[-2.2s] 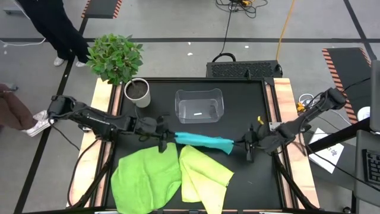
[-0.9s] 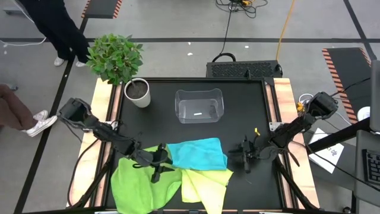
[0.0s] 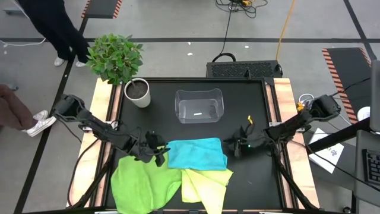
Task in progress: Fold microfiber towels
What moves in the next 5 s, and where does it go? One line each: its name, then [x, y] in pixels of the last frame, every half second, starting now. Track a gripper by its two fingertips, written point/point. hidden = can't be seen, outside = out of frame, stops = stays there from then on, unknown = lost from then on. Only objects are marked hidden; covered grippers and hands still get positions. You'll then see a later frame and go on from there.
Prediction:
right gripper: [223, 141]/[224, 147] [220, 139]/[220, 145] [216, 136]/[216, 142] [215, 136]/[215, 142] [217, 138]/[216, 143] [218, 139]/[217, 144] [218, 139]/[218, 143] [218, 140]/[218, 143] [216, 140]/[217, 142] [218, 140]/[218, 142] [221, 141]/[221, 142]

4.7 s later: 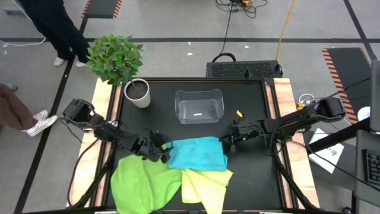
blue microfiber towel: [197, 154] [198, 155] [198, 155] [199, 155] [199, 155] [200, 155] [201, 155] [201, 155] [201, 155] [201, 152] [201, 146]
left gripper: [174, 147]/[171, 141] [175, 147]/[172, 140] [177, 148]/[174, 142] [178, 148]/[175, 142] [178, 146]/[175, 142] [178, 145]/[175, 141] [179, 145]/[177, 142] [181, 145]/[178, 143] [181, 144]/[180, 142] [183, 141]/[181, 139] [182, 136]/[181, 134]
right gripper: [218, 140]/[219, 141] [222, 141]/[223, 143] [224, 142]/[224, 144] [224, 142]/[224, 144] [224, 143]/[225, 145] [226, 144]/[226, 146] [227, 145]/[227, 147] [227, 146]/[227, 147] [227, 146]/[227, 147] [226, 144]/[227, 146] [227, 139]/[227, 141]

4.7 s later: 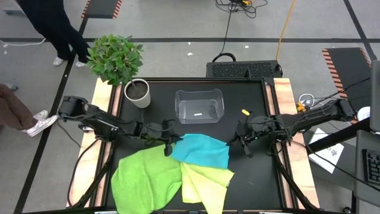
blue microfiber towel: [201, 151] [200, 144] [199, 136] [198, 132] [198, 139] [200, 149] [200, 154] [199, 157] [197, 161] stops
left gripper: [183, 139]/[182, 137] [181, 134]/[180, 132] [179, 129]/[178, 128] [176, 128]/[176, 126] [170, 143]/[170, 141] [174, 165]/[174, 163] [176, 173]/[175, 170] [175, 178]/[175, 173] [173, 183]/[175, 175] [176, 180]/[179, 170] [179, 171]/[180, 162]
right gripper: [226, 144]/[227, 146] [227, 136]/[228, 138] [228, 129]/[229, 130] [229, 125]/[229, 127] [229, 142]/[229, 144] [232, 155]/[232, 157] [233, 158]/[234, 162] [230, 156]/[232, 161] [227, 153]/[229, 160] [220, 147]/[226, 154] [214, 144]/[220, 151]

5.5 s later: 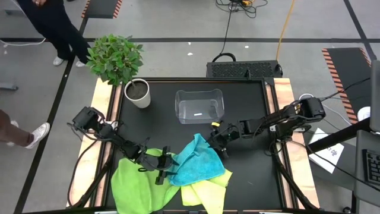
right gripper: [205, 141]/[210, 147] [202, 137]/[205, 142] [199, 133]/[202, 138] [201, 135]/[204, 141] [204, 137]/[207, 143] [205, 139]/[209, 146] [203, 140]/[206, 143] [206, 143]/[207, 145] [212, 151]/[213, 152] [218, 158]/[220, 160] [223, 165]/[224, 168]

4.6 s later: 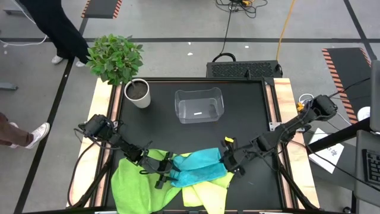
left gripper: [178, 181]/[180, 172] [178, 181]/[180, 172] [176, 183]/[180, 175] [175, 181]/[179, 172] [174, 182]/[176, 173] [175, 185]/[176, 175] [176, 185]/[178, 175] [177, 183]/[179, 176] [177, 182]/[177, 180] [175, 188]/[175, 185] [175, 192]/[176, 184]
right gripper: [220, 160]/[221, 162] [224, 167]/[225, 169] [226, 169]/[228, 173] stops

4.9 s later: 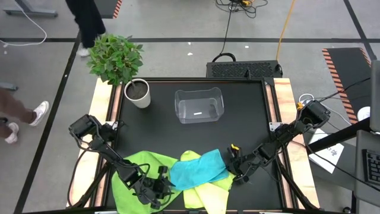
left gripper: [175, 193]/[176, 186] [176, 186]/[177, 177] [177, 178]/[179, 168] [179, 169]/[180, 159] stops
right gripper: [225, 167]/[229, 172] [225, 165]/[229, 172] [225, 164]/[229, 172] [225, 163]/[230, 173] [224, 167]/[229, 174] [223, 171]/[229, 175] [225, 172]/[229, 177] [226, 173]/[229, 180] [225, 168]/[228, 176] [222, 159]/[226, 167] [220, 150]/[224, 159]

